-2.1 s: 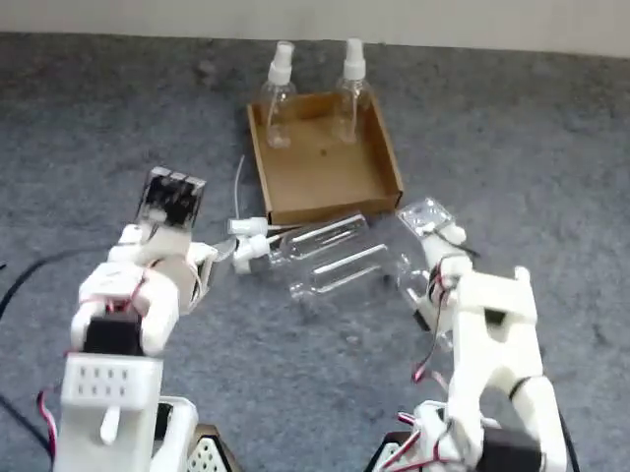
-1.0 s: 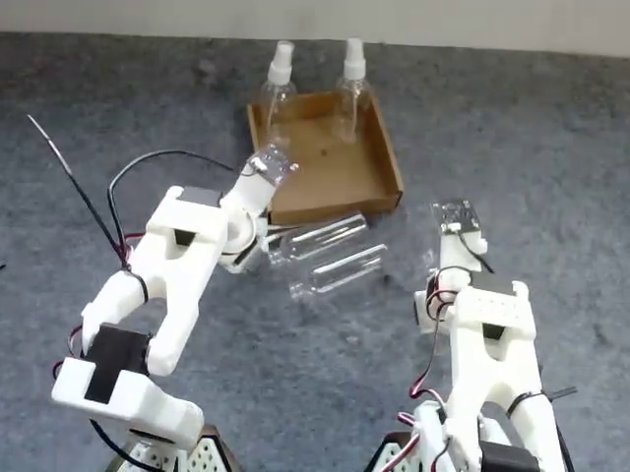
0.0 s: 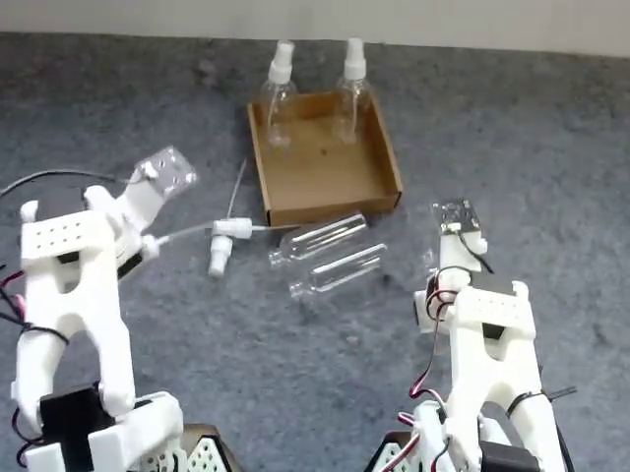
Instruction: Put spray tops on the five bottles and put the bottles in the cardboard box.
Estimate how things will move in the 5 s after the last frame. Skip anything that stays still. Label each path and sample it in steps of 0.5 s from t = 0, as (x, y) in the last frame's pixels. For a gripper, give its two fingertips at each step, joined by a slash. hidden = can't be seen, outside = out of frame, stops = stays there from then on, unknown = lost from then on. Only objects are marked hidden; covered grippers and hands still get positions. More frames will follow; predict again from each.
white spray top with tube: (153, 245) (157, 293) (162, 296) (180, 308) (176, 316) (179, 316) (180, 317) (179, 319) (180, 307) (182, 288) (184, 269)
left gripper: (129, 243)/(139, 261) (128, 284)/(135, 307) (138, 288)/(168, 309) (127, 299)/(186, 289) (133, 305)/(170, 292) (143, 301)/(173, 284) (145, 299)/(192, 285) (152, 317)/(206, 306) (160, 311)/(207, 302) (164, 282)/(203, 276) (168, 253)/(200, 250)

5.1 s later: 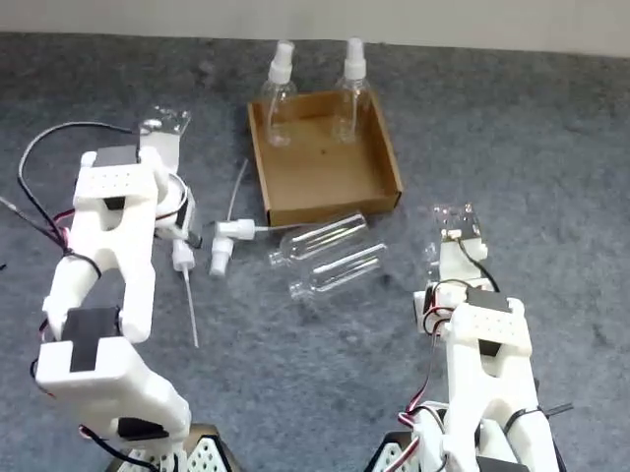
white spray top with tube: (184, 265) (183, 267) (170, 292) (174, 313) stops
clear plastic bottle: (442, 297) (442, 297) (442, 297) (446, 305) (451, 313) (456, 322) (461, 320) (454, 336) (429, 377) (413, 401) (413, 401)
left gripper: (169, 247)/(199, 245) (174, 256)/(202, 257) (161, 279)/(191, 284) (165, 299)/(191, 304) stops
right gripper: (421, 313)/(461, 307) (421, 313)/(461, 307) (421, 313)/(461, 307) (425, 323)/(472, 313) (449, 315)/(495, 302) (472, 307)/(518, 291) (474, 318)/(517, 302) (469, 326)/(511, 309) (454, 331)/(496, 310) (428, 359)/(463, 332) (394, 406)/(418, 375)

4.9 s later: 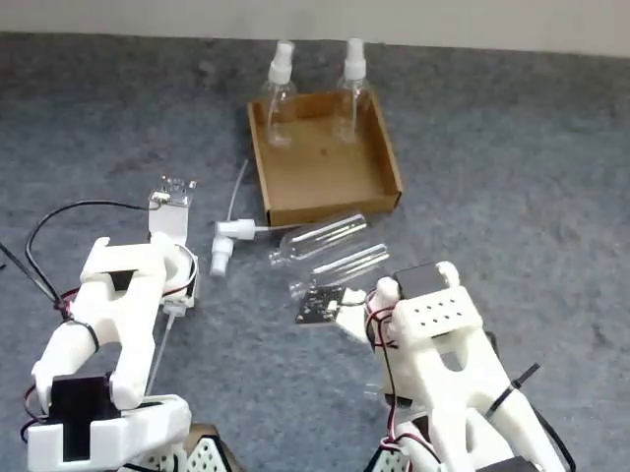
clear plastic bottle: (413, 401) hidden hidden (512, 405) (510, 394) (508, 381) hidden hidden hidden hidden hidden
right gripper: (394, 404)/(417, 370) (420, 392)/(449, 368) (471, 360)/(506, 348) (494, 353)/(532, 341) (489, 374)/(527, 356) (487, 380)/(528, 364) (496, 330)/(546, 328) (499, 282)/(552, 285) (488, 276)/(540, 279) (495, 268)/(546, 271) (490, 273)/(536, 275)

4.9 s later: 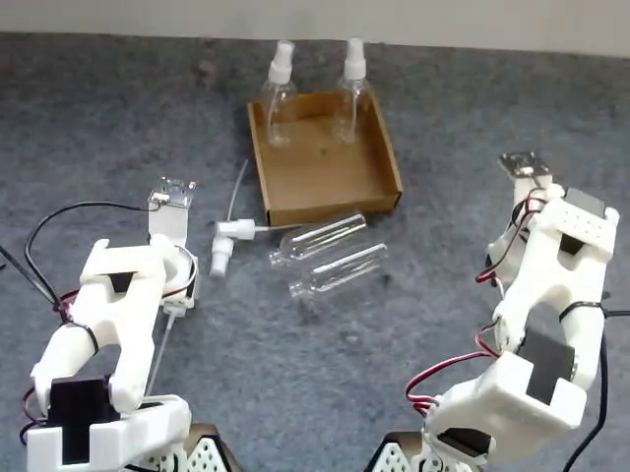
white spray top with tube: (174, 313) (174, 313) (174, 313) (170, 285) (148, 230) (149, 199) (152, 206) (172, 214) (191, 216) (182, 209) (172, 201)
clear plastic bottle: hidden hidden hidden (451, 282) (357, 258) (300, 291) (284, 315) (282, 317) (282, 317) (278, 319) (275, 322)
left gripper: (165, 299)/(191, 304) (165, 299)/(191, 304) (165, 299)/(191, 304) (160, 270)/(186, 274) (133, 201)/(164, 200) (122, 170)/(158, 159) (120, 187)/(157, 171) (140, 193)/(178, 180) (160, 190)/(198, 181) (150, 184)/(188, 173) (140, 178)/(178, 165)
right gripper: (491, 273)/(538, 275) (479, 274)/(524, 276) (467, 275)/(509, 277) (420, 255)/(460, 248) (325, 256)/(364, 233) (272, 299)/(309, 269) (259, 324)/(295, 295) (257, 327)/(294, 297) (256, 328)/(293, 298) (251, 329)/(288, 299) (246, 331)/(284, 300)

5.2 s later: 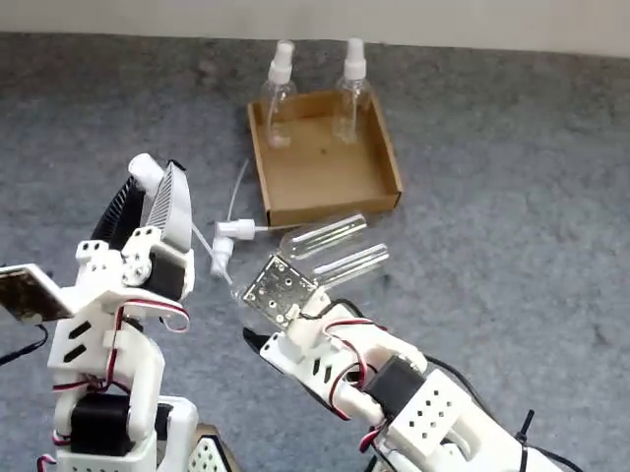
white spray top with tube: (168, 199) (205, 214) (233, 226) (242, 231) (246, 235) (251, 239) (254, 240) (256, 238) (291, 180) (260, 156) (242, 156)
clear plastic bottle: (274, 323) (274, 323) (278, 293) (280, 285) (280, 284) (280, 282) (280, 282) (281, 281) (305, 230) (275, 212) (251, 209)
left gripper: (136, 175)/(174, 161) (181, 187)/(218, 180) (209, 199)/(246, 196) (193, 196)/(235, 192) (166, 190)/(216, 184) (140, 183)/(196, 177) (178, 177)/(231, 178) (187, 181)/(239, 184) (173, 222)/(227, 220) (185, 247)/(255, 256) (196, 257)/(277, 273)
right gripper: (244, 331)/(282, 300) (244, 331)/(282, 300) (244, 296)/(290, 268) (244, 285)/(292, 259) (243, 282)/(292, 258) (242, 280)/(291, 257) (242, 280)/(291, 257) (245, 277)/(294, 254) (272, 217)/(323, 200) (240, 194)/(293, 178) (217, 193)/(273, 175)

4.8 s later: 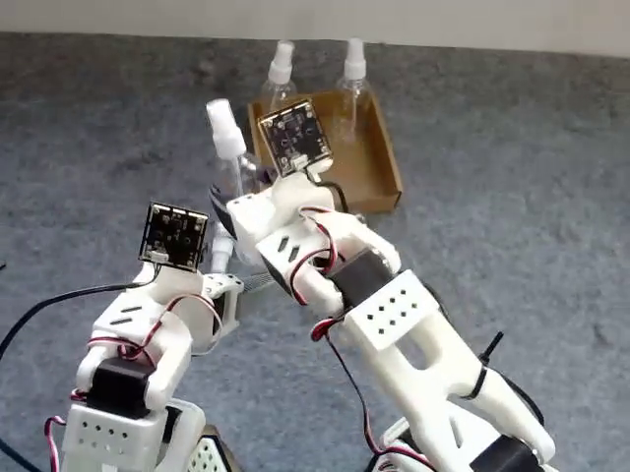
white spray top with tube: (231, 147) (258, 168) (278, 145) (283, 87) (284, 95) (287, 116) (289, 116) (291, 123) (293, 130) stops
clear plastic bottle: (247, 207) (257, 212) (279, 187) (286, 129) (290, 135) (292, 155) (292, 155) (293, 161) (293, 167) stops
left gripper: (197, 259)/(278, 276) (195, 255)/(276, 267) (186, 252)/(267, 256) (153, 246)/(222, 239) stops
right gripper: (212, 189)/(266, 171) (226, 199)/(284, 182) (252, 192)/(306, 169) (256, 123)/(307, 112) (265, 129)/(310, 118) (271, 147)/(312, 139) (267, 138)/(312, 133) (268, 145)/(314, 139) (269, 153)/(317, 144) (267, 151)/(329, 142) (266, 135)/(333, 126)

